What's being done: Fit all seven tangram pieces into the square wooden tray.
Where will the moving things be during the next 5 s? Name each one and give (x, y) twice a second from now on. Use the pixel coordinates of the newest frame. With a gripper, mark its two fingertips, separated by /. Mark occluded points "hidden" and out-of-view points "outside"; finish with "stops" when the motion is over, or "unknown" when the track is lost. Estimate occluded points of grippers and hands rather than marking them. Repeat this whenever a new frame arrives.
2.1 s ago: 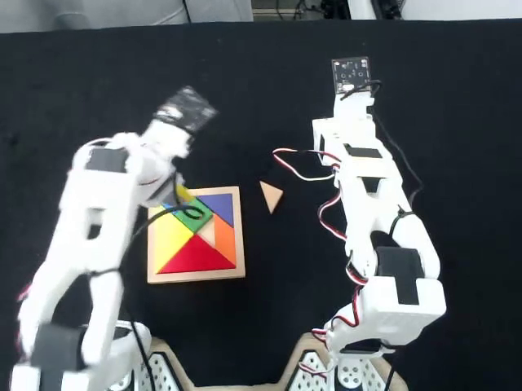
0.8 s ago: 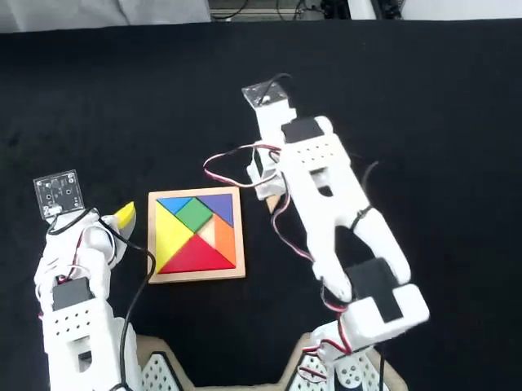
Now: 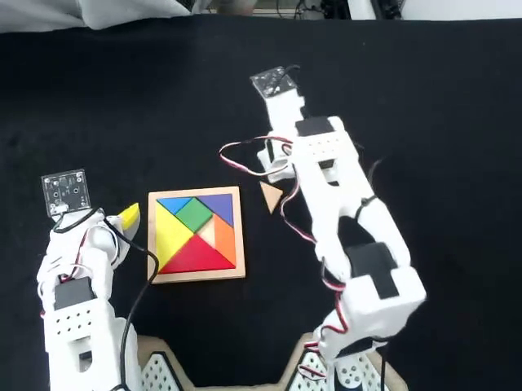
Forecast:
small tan triangle: (271, 195) (268, 200) (273, 222) stops
right gripper: (287, 172)/(296, 168) (272, 193)/(281, 188) (277, 200)/(286, 195) (283, 225)/(291, 219) (283, 223)/(291, 217) (286, 216)/(294, 211) (292, 203)/(301, 198) (298, 189)/(307, 185) (299, 184)/(311, 182) (271, 202)/(286, 202) (261, 210)/(278, 211)

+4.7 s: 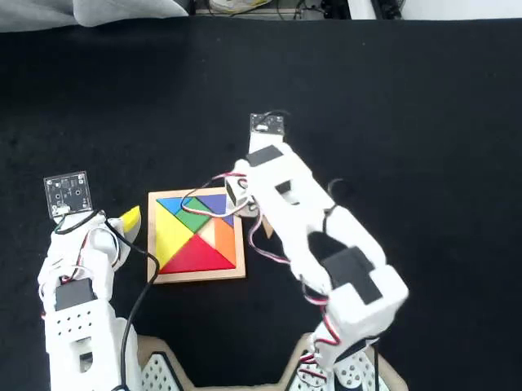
small tan triangle: (272, 220) (269, 220) (267, 219) (266, 219) (266, 219) (266, 219) (267, 219) (256, 219) (226, 220) (221, 219) (233, 216)
right gripper: (259, 209)/(276, 209) (262, 210)/(280, 212) (265, 212)/(284, 215) (262, 213)/(283, 216) (259, 215)/(281, 217) (257, 217)/(280, 218) (259, 217)/(278, 218) (249, 219)/(265, 218) (219, 221)/(235, 218) (214, 220)/(230, 216) (225, 217)/(241, 212)

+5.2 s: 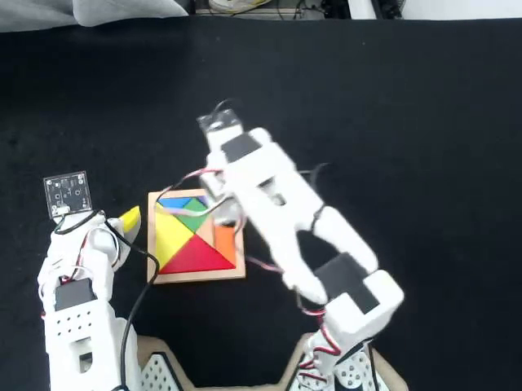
small tan triangle: (237, 214) (230, 220) (222, 225) (219, 227) (214, 226) (210, 231) (209, 231) (209, 231) (208, 231) (214, 231) (220, 231)
square wooden tray: (196, 235) (196, 235) (196, 235) (196, 235) (196, 235) (196, 235) (196, 235) (196, 235) (196, 235) (202, 235) (208, 235)
left gripper: (95, 220)/(139, 206) (95, 220)/(139, 206) (95, 220)/(139, 206) (95, 220)/(139, 206) (95, 220)/(139, 206) (95, 220)/(139, 206) (94, 228)/(128, 219) (92, 237)/(116, 231) (91, 245)/(104, 244) (120, 241)/(131, 240) (148, 237)/(157, 237)
right gripper: (230, 216)/(245, 211) (223, 222)/(237, 216) (215, 228)/(229, 221) (213, 231)/(227, 222) (209, 229)/(222, 220) (206, 230)/(220, 221) (243, 214)/(257, 207) (279, 198)/(294, 194) (315, 182)/(330, 181) stops

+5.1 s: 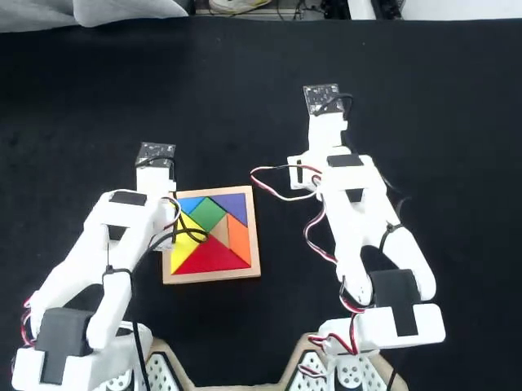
small tan triangle: (221, 231) (221, 231) (222, 232) (224, 232) (225, 232) (225, 232) (225, 232) (225, 232) (228, 232) stops
square wooden tray: (210, 235) (210, 235) (210, 235) (212, 235) (213, 235) (213, 235) (213, 235) (213, 235) (217, 234) stops
left gripper: (153, 236)/(162, 236) (146, 228)/(155, 228) (144, 223)/(154, 223) (151, 223)/(161, 224) (155, 226)/(165, 227) (144, 239)/(154, 239) (157, 244)/(166, 245) (139, 238)/(148, 237) (150, 240)/(161, 240) (162, 242)/(173, 243) (126, 204)/(153, 204)
right gripper: (317, 181)/(332, 179) (318, 181)/(333, 179) (319, 181)/(333, 179) (318, 181)/(333, 180) (317, 182)/(332, 180) (317, 182)/(332, 180) (317, 182)/(332, 180) (317, 182)/(332, 180) (317, 182)/(332, 180) (317, 182)/(332, 180) (330, 160)/(342, 159)

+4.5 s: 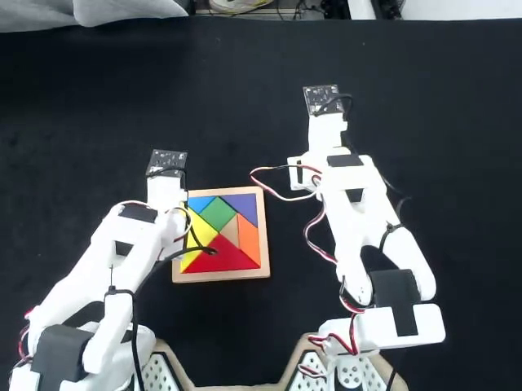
left gripper: (162, 242)/(173, 243) (126, 204)/(153, 204) (96, 175)/(138, 174) (90, 181)/(138, 178) (91, 195)/(141, 190) (102, 221)/(148, 215) (113, 247)/(155, 239) (119, 262)/(160, 254) stops
right gripper: (317, 182)/(332, 180) (330, 160)/(342, 159) (343, 144)/(354, 143) (359, 146)/(369, 144) (366, 162)/(375, 161) (358, 202)/(367, 201) (351, 242)/(359, 241) (346, 266)/(355, 265) stops

